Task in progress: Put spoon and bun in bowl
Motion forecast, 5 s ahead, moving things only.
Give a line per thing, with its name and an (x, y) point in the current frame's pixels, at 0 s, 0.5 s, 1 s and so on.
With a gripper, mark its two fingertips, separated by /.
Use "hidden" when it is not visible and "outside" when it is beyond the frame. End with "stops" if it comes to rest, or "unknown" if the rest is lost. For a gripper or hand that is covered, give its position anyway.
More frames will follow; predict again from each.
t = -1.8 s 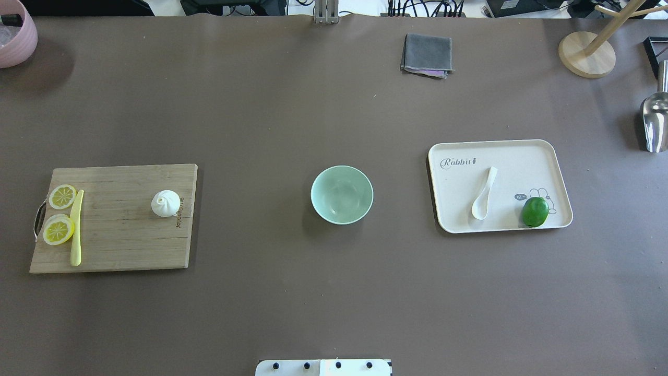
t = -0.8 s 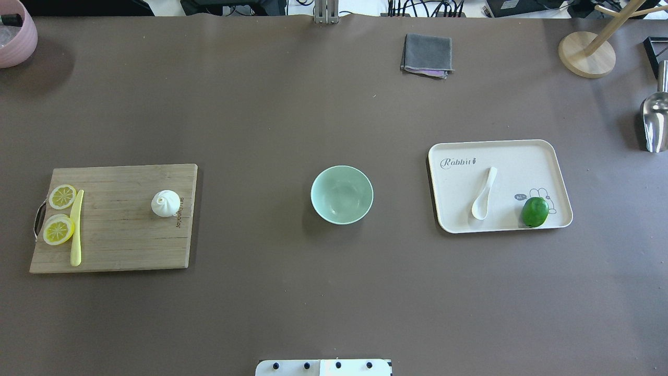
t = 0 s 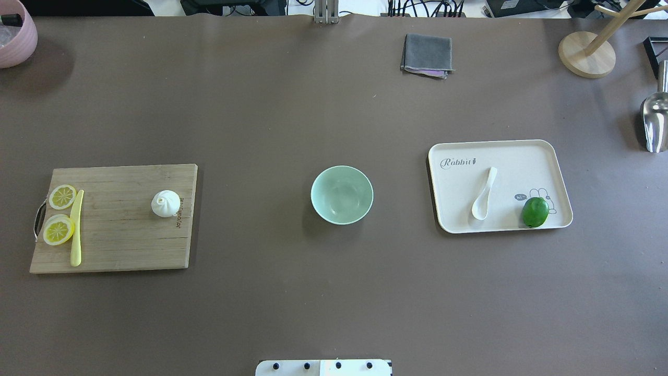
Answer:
white ceramic spoon: (483, 195) (483, 195) (483, 195) (483, 195) (483, 195) (483, 195) (484, 196) (452, 190) (409, 181) (373, 178) (354, 185)
robot's right gripper: outside (596, 148)/(643, 158) (506, 157)/(546, 167) (485, 166)/(514, 175) (484, 174)/(503, 181) (482, 179)/(497, 184) (482, 181)/(494, 185) (473, 176)/(479, 178) (426, 160)/(432, 164) (378, 160)/(383, 165) (366, 171)/(371, 175)

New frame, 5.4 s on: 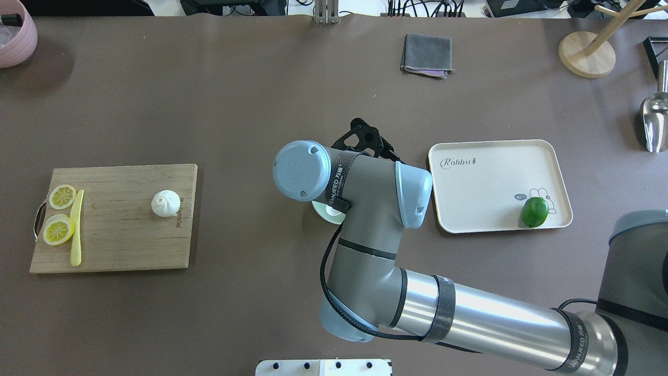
white steamed bun: (166, 204) (166, 204) (166, 204) (166, 204) (166, 204) (166, 204) (166, 204) (169, 203) (199, 190) (255, 173) (317, 177)
robot's left gripper: outside outside outside (10, 104)/(38, 115) (100, 151)/(132, 161) (140, 185)/(172, 199) (149, 195)/(181, 210) (157, 199)/(185, 212) (186, 194)/(199, 201) (256, 173)/(261, 176) (321, 180)/(327, 182)
robot's right gripper: (360, 177)/(365, 182) (355, 166)/(374, 183) (382, 130)/(417, 154) (485, 115)/(534, 128) (617, 121)/outside outside outside stops

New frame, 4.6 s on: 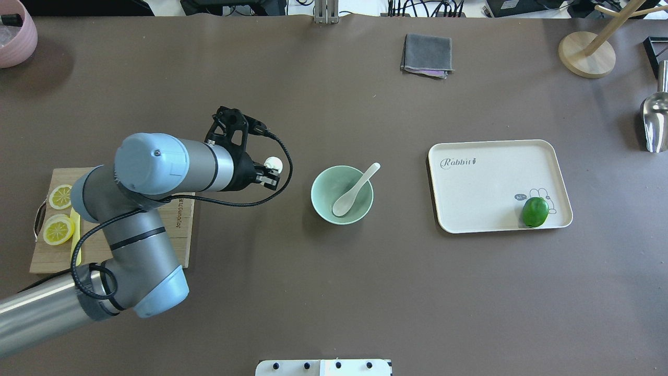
white steamed bun: (270, 169) (331, 180) hidden hidden hidden hidden (333, 196) stops
robot's left gripper: (272, 172)/(277, 174) (331, 183)/(337, 185) (337, 180)/(362, 190) (330, 177)/(367, 192) (326, 173)/(364, 188) (218, 128)/(256, 145) (25, 73)/(58, 97) outside outside outside outside

